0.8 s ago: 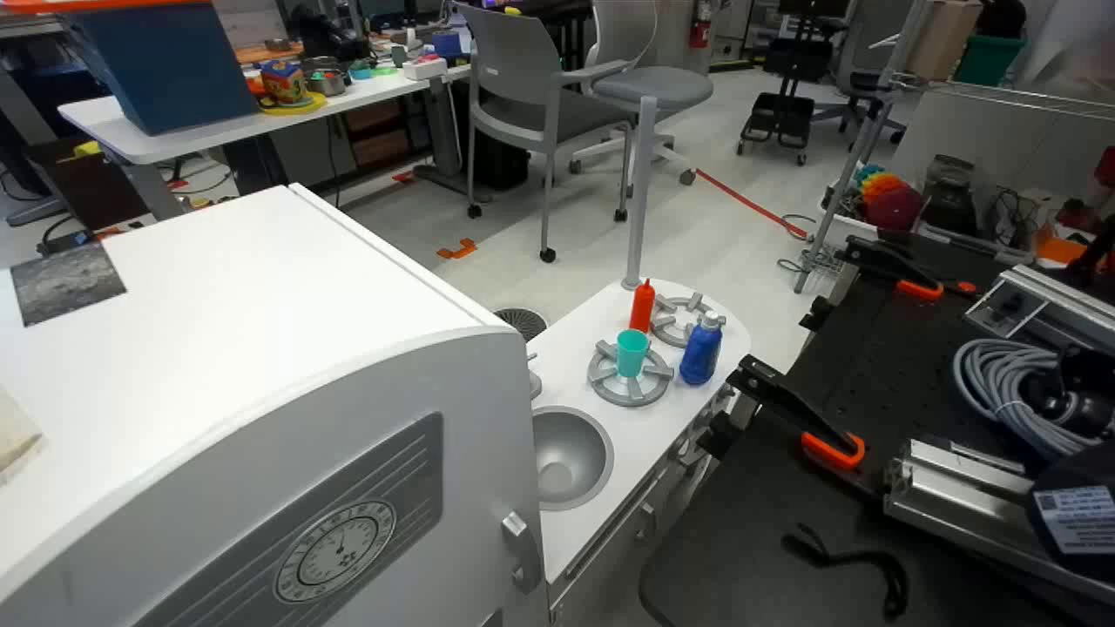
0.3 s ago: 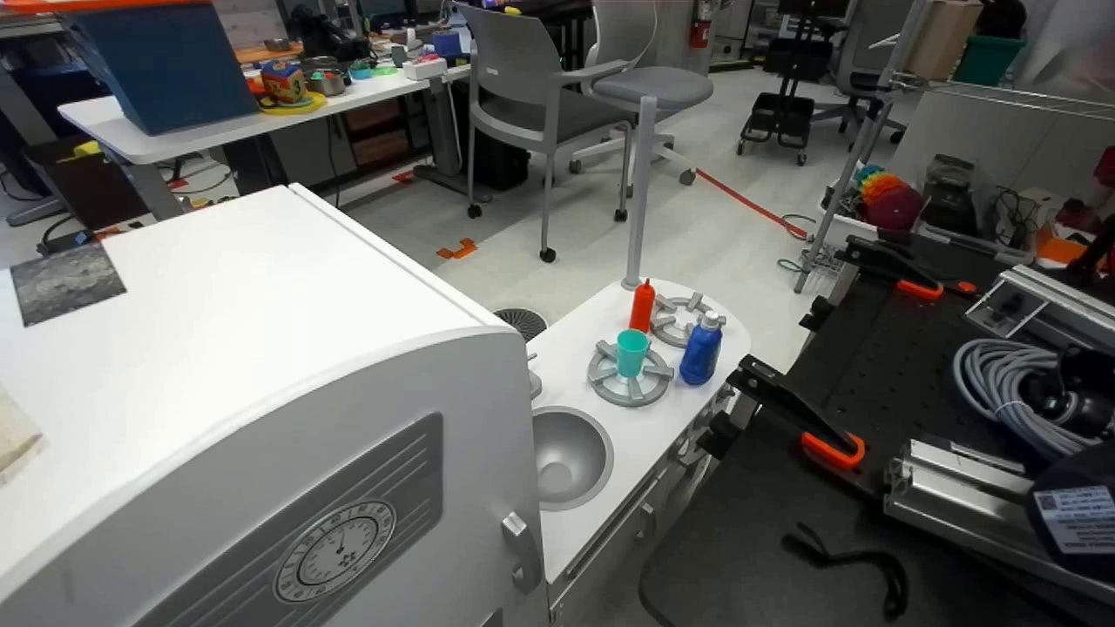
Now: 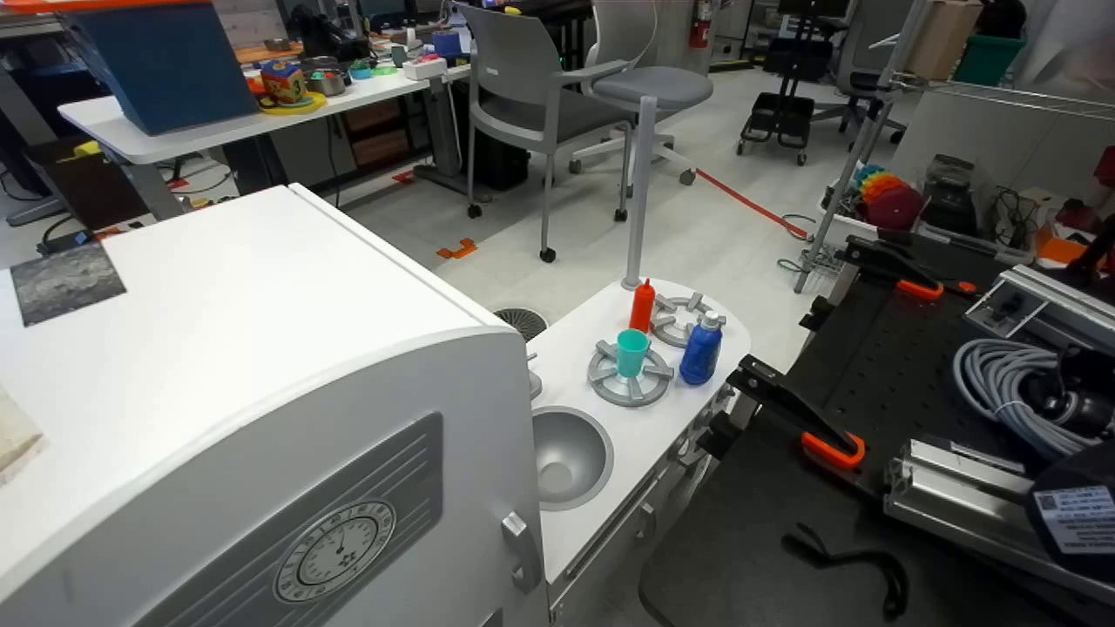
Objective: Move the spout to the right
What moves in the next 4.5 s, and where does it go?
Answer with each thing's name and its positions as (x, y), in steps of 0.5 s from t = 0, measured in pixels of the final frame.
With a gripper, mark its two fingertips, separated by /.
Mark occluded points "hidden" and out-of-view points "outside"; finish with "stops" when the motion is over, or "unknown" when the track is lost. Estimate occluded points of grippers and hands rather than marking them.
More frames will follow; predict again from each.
gripper: outside outside (678, 188)/(602, 205) (624, 288)/(558, 313) (599, 336)/(539, 369) (571, 345)/(516, 382) (556, 360)/(505, 400) (566, 331)/(515, 366) (601, 308)/(546, 333) (642, 236)/(583, 250)

